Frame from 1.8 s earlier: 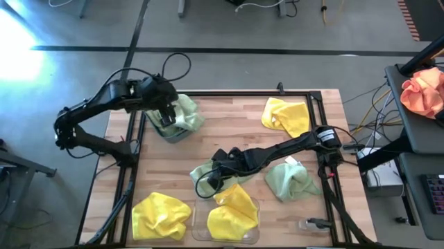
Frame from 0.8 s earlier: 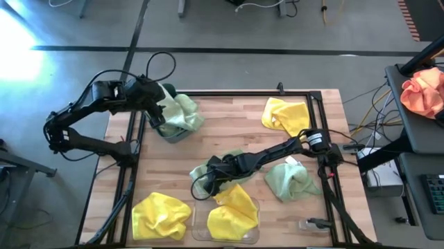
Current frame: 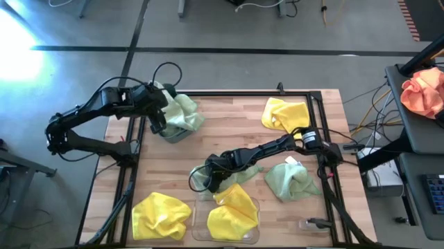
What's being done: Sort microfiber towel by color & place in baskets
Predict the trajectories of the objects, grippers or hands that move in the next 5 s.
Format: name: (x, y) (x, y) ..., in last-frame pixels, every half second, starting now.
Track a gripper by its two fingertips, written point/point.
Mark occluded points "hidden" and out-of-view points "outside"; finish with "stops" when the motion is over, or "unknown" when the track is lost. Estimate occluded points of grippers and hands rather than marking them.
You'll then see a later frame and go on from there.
green microfiber towel: (223, 176) (220, 176) (206, 160) (191, 144) (179, 127) (178, 114) (178, 113) (179, 121) (179, 125) stops
robot's left gripper: (162, 105)/(165, 113) (160, 104)/(163, 112) (158, 103)/(162, 110) (157, 103)/(161, 110) (152, 100)/(156, 107) (145, 99)/(150, 106) (141, 98)/(146, 105) (137, 98)/(142, 105) stops
robot's right gripper: (211, 178)/(212, 177) (206, 173)/(206, 173) (192, 158)/(192, 158) (180, 129)/(180, 129) (172, 99)/(172, 99) (172, 82)/(172, 82) (173, 76)/(173, 76) (165, 108)/(165, 108) (165, 116)/(165, 115) (166, 104)/(169, 101) (175, 110)/(178, 108)

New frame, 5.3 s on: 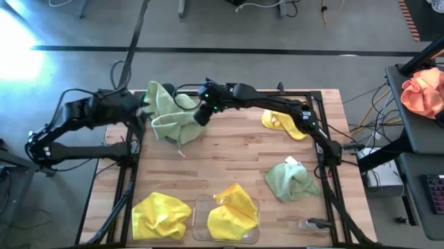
yellow microfiber towel: (287, 117) (287, 117) (287, 117) (287, 117) (287, 117) (287, 117) (287, 118) (287, 119) (285, 118) (282, 117) (264, 121)
robot's left gripper: (151, 105)/(155, 112) (173, 109)/(176, 116) (183, 100)/(186, 107) (192, 95)/(196, 101) (191, 87)/(196, 93) (195, 82)/(200, 88) (192, 75)/(197, 81) (201, 73)/(206, 80) (206, 73)/(211, 81) (202, 81)/(206, 88) (200, 97)/(205, 103)
robot's right gripper: (201, 108)/(204, 105) (236, 128)/(237, 124) (251, 126)/(251, 122) (263, 124)/(264, 121) (281, 117)/(283, 114) (280, 113)/(282, 111) (279, 118)/(282, 115) (279, 123)/(282, 120) (280, 123)/(281, 122) (276, 115)/(276, 115) (271, 108)/(271, 108)

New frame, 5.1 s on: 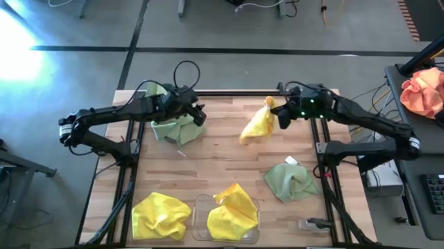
yellow microfiber towel: (260, 122) (249, 153) (242, 173) (237, 191) (232, 209) (232, 214) stops
robot's left gripper: (199, 100)/(204, 105) (199, 99)/(204, 105) (197, 101)/(201, 107) (192, 103)/(196, 109) (175, 100)/(178, 106) (175, 105)/(178, 111) (170, 132)/(171, 137) (167, 158)/(166, 165) (161, 177)/(161, 185) (167, 194)/(167, 200) (169, 196)/(171, 201)
robot's right gripper: (270, 109)/(270, 109) (257, 140)/(257, 140) (237, 185)/(237, 185) (236, 204)/(236, 204) (235, 216)/(235, 216) (236, 220)/(237, 217) (239, 199)/(240, 194) (245, 169)/(246, 165) (242, 150)/(243, 146) (246, 147)/(248, 143) (253, 143)/(254, 139)

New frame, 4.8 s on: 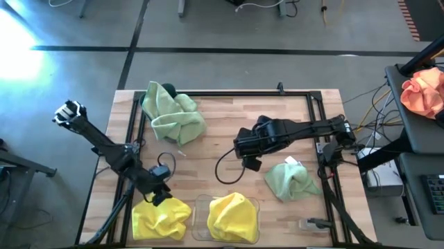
yellow microfiber towel: (160, 217) (160, 219) (161, 224) (163, 228) (166, 226) (169, 221) (171, 212) (186, 201) (201, 191) (210, 189) (214, 191)
robot's left gripper: (170, 192)/(172, 198) (165, 202)/(167, 208) (166, 213)/(168, 220) (171, 217)/(174, 224) (175, 211)/(177, 216) (176, 205)/(177, 207) (181, 199)/(181, 199) (186, 188)/(186, 188) (201, 181)/(201, 181) (232, 210)/(232, 210) (222, 200)/(222, 200)
robot's right gripper: (251, 145)/(252, 141) (255, 141)/(257, 137) (256, 141)/(257, 136) (256, 142)/(257, 138) (256, 142)/(257, 138) (256, 142)/(257, 138) (256, 142)/(257, 139) (256, 141)/(257, 138) (256, 138)/(257, 135) (256, 132)/(257, 128) (258, 129)/(258, 126)

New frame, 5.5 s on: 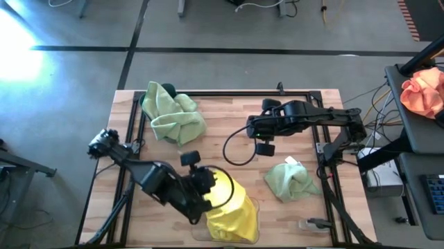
green microfiber towel: (291, 181) (291, 181) (291, 181) (291, 181) (291, 181) (292, 182) (292, 182) (292, 182) (291, 181) (286, 178) (267, 165)
robot's left gripper: (216, 175)/(217, 178) (214, 159)/(214, 162) (203, 144)/(204, 148) (205, 124)/(206, 128) (204, 116)/(206, 119) (202, 118)/(203, 121) stops
robot's right gripper: (258, 130)/(258, 126) (258, 125)/(259, 121) (265, 132)/(267, 130) (294, 140)/(295, 137) (297, 156)/(298, 154) (295, 175)/(297, 170) (295, 180)/(298, 174) (294, 179)/(296, 173) (290, 181)/(293, 175) (289, 181)/(291, 178) (287, 179)/(287, 179)

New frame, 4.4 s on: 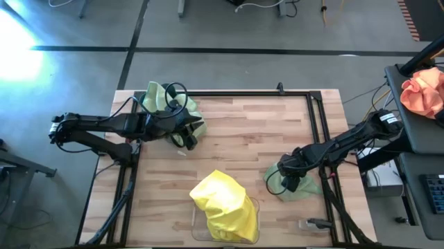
green microfiber towel: (290, 181) (270, 168) (251, 155) (239, 127) (223, 118) (216, 117) (211, 116) (210, 116) (209, 117) (192, 111) (164, 99)
robot's left gripper: (202, 118)/(204, 121) (202, 118)/(203, 121) (201, 119)/(203, 122) (204, 118)/(205, 121) (212, 118)/(216, 125) (212, 115)/(218, 124) (211, 116)/(216, 123) (213, 120)/(213, 120) (209, 119)/(209, 119) (186, 106)/(186, 106) (158, 96)/(158, 97)
robot's right gripper: (290, 182)/(292, 177) (288, 179)/(288, 179) (263, 162)/(263, 162) (249, 125)/(250, 124) (236, 119)/(236, 119) (222, 111)/(222, 111) (216, 120)/(216, 120) (216, 120)/(217, 120) (223, 119)/(225, 115) (236, 112)/(240, 107) (239, 114)/(243, 109)

